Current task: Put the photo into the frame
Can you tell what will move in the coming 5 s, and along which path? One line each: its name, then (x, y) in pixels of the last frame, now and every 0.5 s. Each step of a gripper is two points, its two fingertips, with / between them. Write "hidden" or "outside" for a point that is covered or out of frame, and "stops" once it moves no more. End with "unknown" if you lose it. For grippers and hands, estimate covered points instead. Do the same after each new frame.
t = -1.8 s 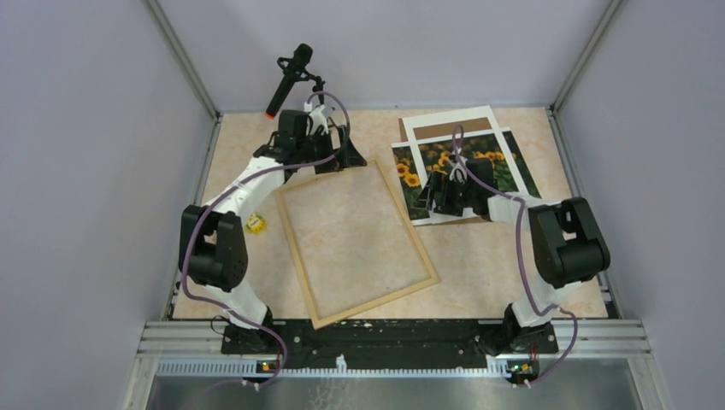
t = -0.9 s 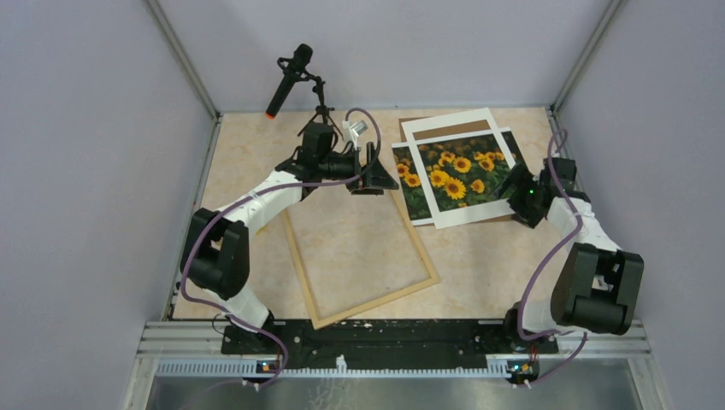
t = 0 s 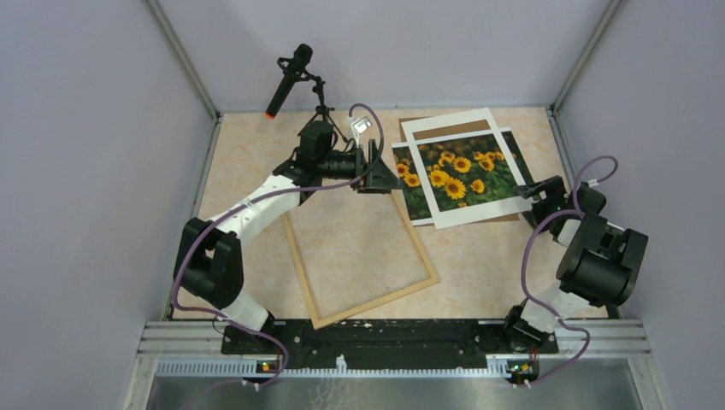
robot's left gripper: (392, 190)/(403, 185) (392, 190)/(403, 185) (391, 189)/(403, 186) (398, 209)/(419, 209) (407, 212)/(429, 209) (410, 197)/(432, 193) (437, 215)/(457, 215) (436, 218)/(454, 217) stops
robot's right gripper: (516, 188)/(524, 212) (519, 176)/(522, 197) (525, 164)/(537, 186) (457, 175)/(480, 186) (440, 190)/(459, 198) (432, 216)/(453, 225) (510, 201)/(525, 224) (504, 209)/(508, 234) (503, 198)/(505, 223) (501, 185)/(506, 209) (518, 189)/(540, 210)

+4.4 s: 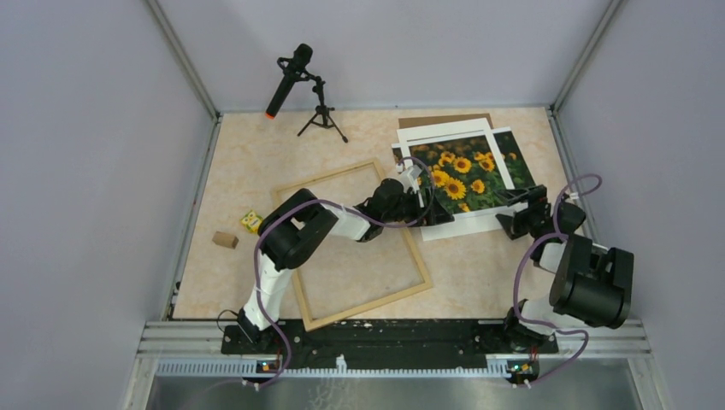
robot's right gripper: (497, 190)/(499, 213) (520, 186)/(541, 207) (506, 196)/(530, 213) (489, 195)/(513, 209) (474, 204)/(493, 220) (479, 191)/(493, 210) (499, 192)/(504, 218) (521, 204)/(524, 234) (501, 223)/(513, 251) (496, 222)/(496, 249) (511, 203)/(511, 225)

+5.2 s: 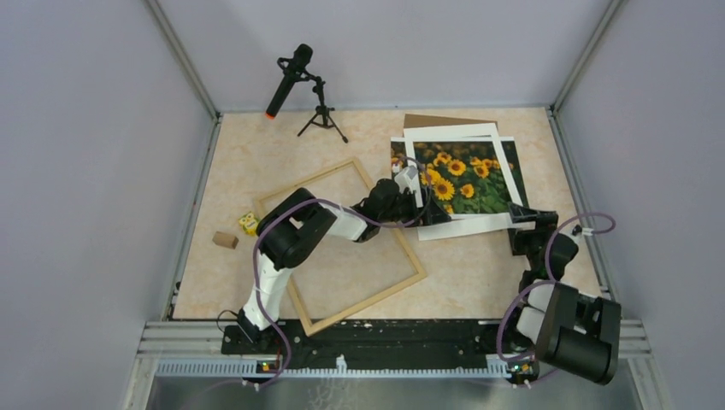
white mat border: (462, 179) (446, 173) (453, 164) (461, 170) (462, 173) (462, 172) (417, 145) (377, 135) (359, 222) stops
robot's left gripper: (432, 220)/(450, 218) (435, 220)/(454, 219) (428, 224)/(449, 225) (384, 214)/(409, 208) (382, 212)/(406, 203) (393, 206)/(417, 201) (361, 179)/(388, 181) (232, 143)/(266, 138) (282, 132)/(319, 131) (283, 146)/(320, 148) (279, 149)/(315, 149)
robot's right gripper: (511, 203)/(510, 224) (502, 197)/(502, 199) (504, 175)/(504, 175) (520, 171)/(520, 171) (520, 175)/(520, 175) (520, 174)/(520, 174) (494, 138)/(494, 138) (381, 170)/(381, 170) (354, 277)/(354, 267) (355, 290)/(367, 255) (416, 225)/(443, 226)

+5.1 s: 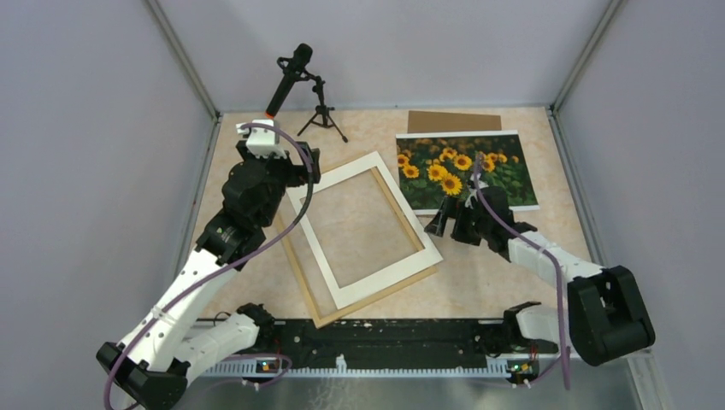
white mat border: (361, 228) (361, 228) (360, 227) (354, 228) (348, 230) stops
robot's left gripper: (279, 149)/(316, 149) (282, 149)/(318, 150) (283, 149)/(319, 150) (283, 149)/(319, 150) (283, 149)/(319, 150) (283, 149)/(319, 150) (284, 149)/(320, 150) (285, 149)/(321, 150) (286, 149)/(322, 151) (284, 148)/(319, 150) (299, 151)/(333, 156)
robot's right gripper: (426, 228)/(451, 234) (421, 230)/(428, 236) (417, 224)/(417, 224) (401, 221)/(401, 221) (395, 221)/(395, 221) (390, 226)/(390, 226) (392, 230)/(394, 230) (402, 229)/(414, 228) (376, 251)/(392, 245) (376, 246)/(392, 240) (499, 194)/(514, 211)

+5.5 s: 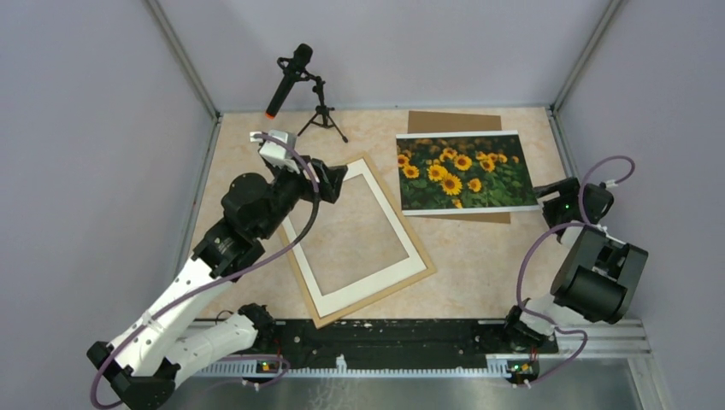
sunflower photo: (466, 172) (464, 170) (458, 161) (458, 161) (458, 160) (469, 151) (452, 129) (380, 162) (337, 221) (339, 237) (339, 237)
robot's left gripper: (311, 157)/(344, 165) (306, 156)/(340, 163) (309, 156)/(343, 164) (309, 156)/(343, 164) (311, 156)/(345, 164) (294, 152)/(329, 155) (247, 152)/(284, 150) (219, 159)/(255, 148) (214, 159)/(250, 148) (224, 156)/(260, 146) (235, 156)/(270, 148)
robot's right gripper: (536, 189)/(545, 212) (533, 183)/(538, 200) (525, 185)/(528, 200) (523, 191)/(526, 205) (511, 186)/(512, 190) (525, 155)/(525, 155) (465, 110)/(465, 110) (361, 193)/(361, 193) (361, 275)/(361, 275) (372, 310)/(376, 275) (386, 268)/(407, 271)

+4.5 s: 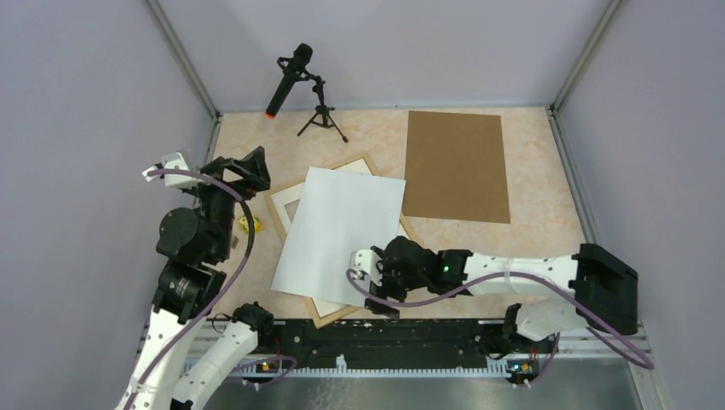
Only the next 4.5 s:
robot's left gripper: (224, 156)/(260, 146) (235, 156)/(270, 148) (237, 154)/(272, 147) (239, 155)/(274, 148) (238, 154)/(273, 148) (239, 154)/(274, 148) (240, 154)/(275, 148) (247, 153)/(282, 148) stops
robot's right gripper: (372, 310)/(376, 275) (385, 267)/(407, 271) (384, 266)/(398, 272) (375, 272)/(388, 280) (374, 266)/(383, 274) (369, 253)/(375, 258) (366, 246)/(366, 246) (382, 242)/(382, 242) stops

